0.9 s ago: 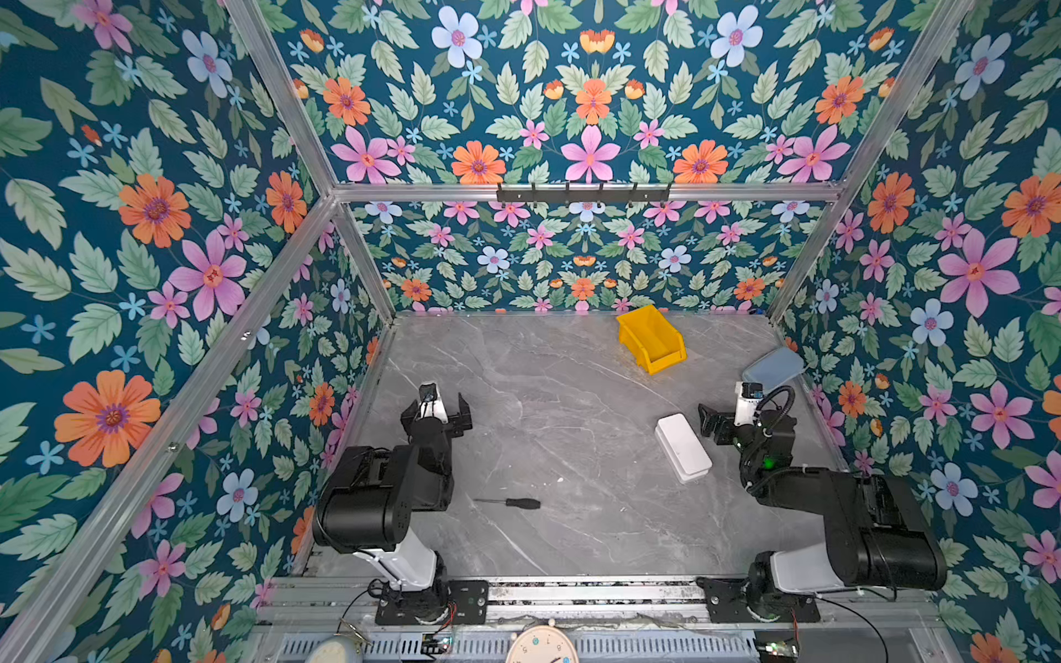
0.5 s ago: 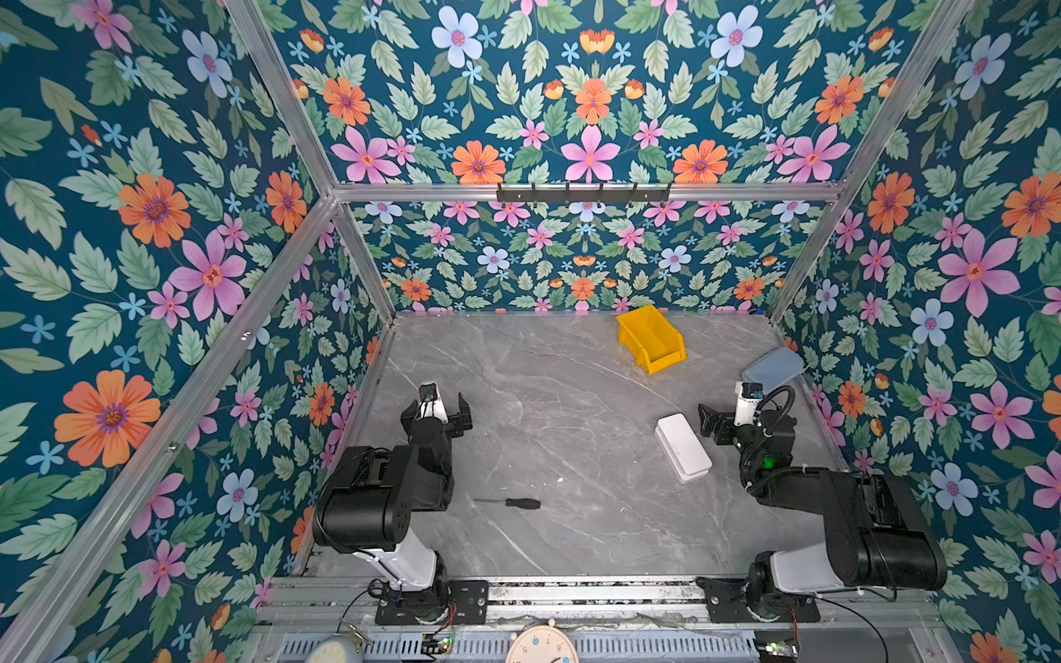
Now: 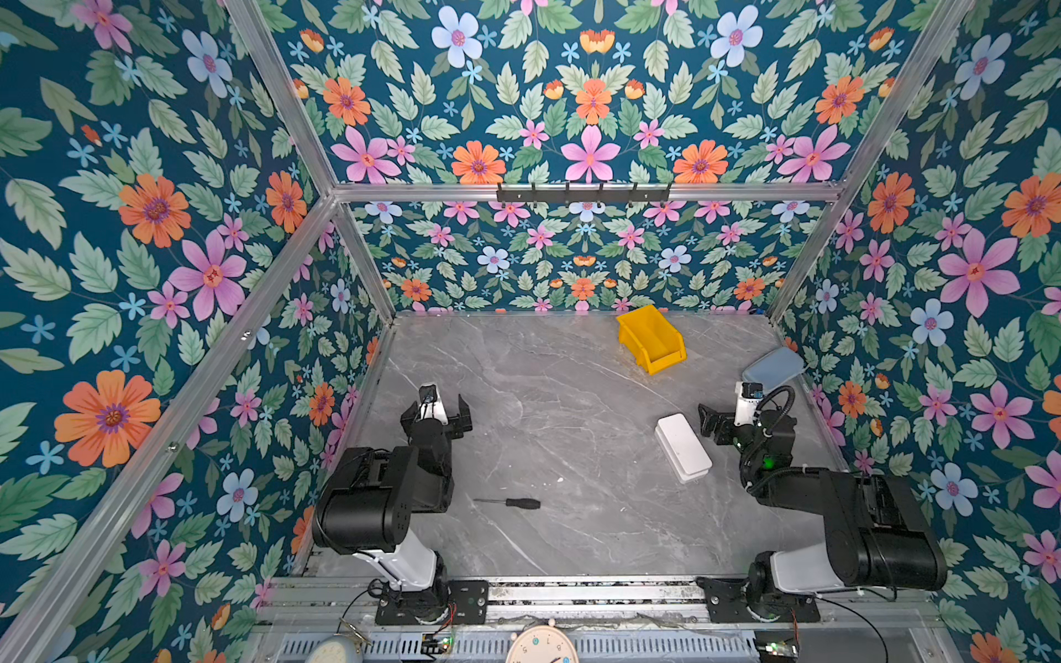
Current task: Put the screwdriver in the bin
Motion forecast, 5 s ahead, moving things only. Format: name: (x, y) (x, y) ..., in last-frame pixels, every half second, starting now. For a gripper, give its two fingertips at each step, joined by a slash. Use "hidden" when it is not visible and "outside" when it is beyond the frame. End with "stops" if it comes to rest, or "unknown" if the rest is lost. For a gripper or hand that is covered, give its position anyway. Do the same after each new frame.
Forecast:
black screwdriver: (512, 502) (512, 502) (512, 502) (512, 502) (512, 502) (512, 502) (512, 502) (514, 500) (521, 487) (555, 453) (618, 408)
left gripper: (413, 401)/(461, 396) (416, 390)/(467, 383) (445, 394)/(499, 388) (448, 412)/(507, 404) (429, 423)/(487, 412) (423, 428)/(481, 417) (423, 431)/(481, 420) (423, 431)/(482, 421) (424, 430)/(482, 420) (455, 420)/(505, 414) (512, 414)/(558, 422)
right gripper: (700, 404)/(748, 406) (701, 396)/(751, 396) (650, 414)/(696, 401) (588, 455)/(621, 429) (539, 498)/(556, 469) (520, 515)/(531, 487) (519, 512)/(525, 494) (523, 507)/(527, 493) (529, 494)/(534, 480) (561, 461)/(569, 451) (620, 417)/(629, 409)

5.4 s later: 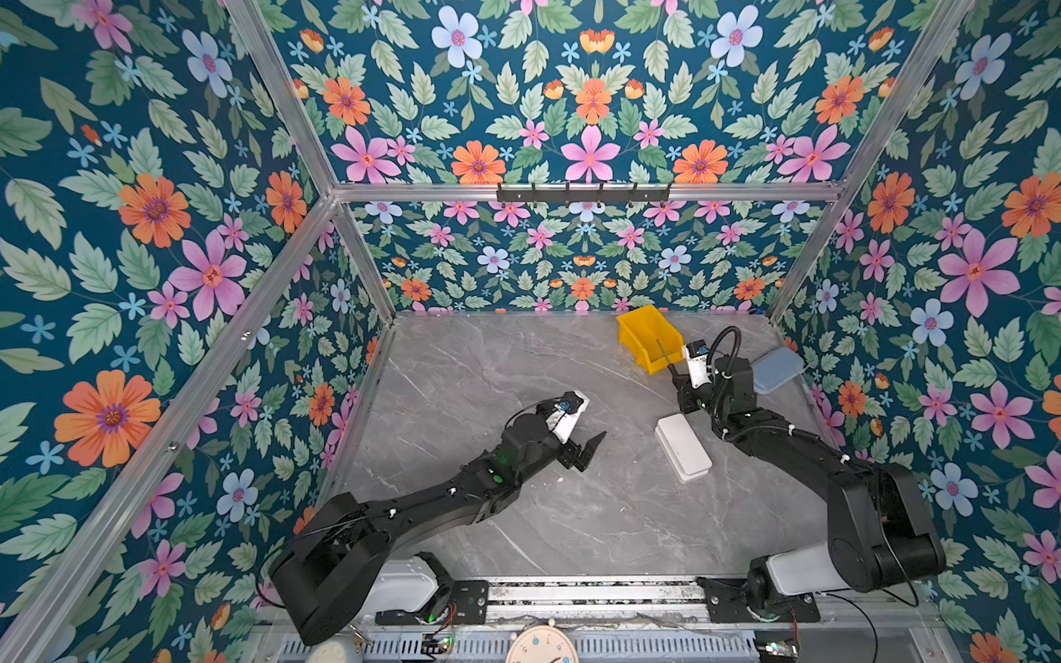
black screwdriver: (671, 370) (673, 345) (668, 335) (661, 338) (655, 340) (648, 343) stops
left gripper: (562, 411)/(605, 431) (585, 401)/(627, 416) (585, 396)/(627, 408) (581, 398)/(623, 409) (577, 399)/(619, 410) (574, 401)/(615, 411) (520, 398)/(562, 404) (466, 394)/(509, 396) (426, 401)/(472, 399) (413, 401)/(459, 394) (413, 401)/(459, 394)
right gripper: (671, 380)/(681, 375) (673, 355)/(683, 350) (666, 341)/(676, 336) (662, 342)/(674, 334) (658, 343)/(671, 331) (653, 343)/(668, 328) (676, 370)/(706, 364) (698, 398)/(744, 399) stops

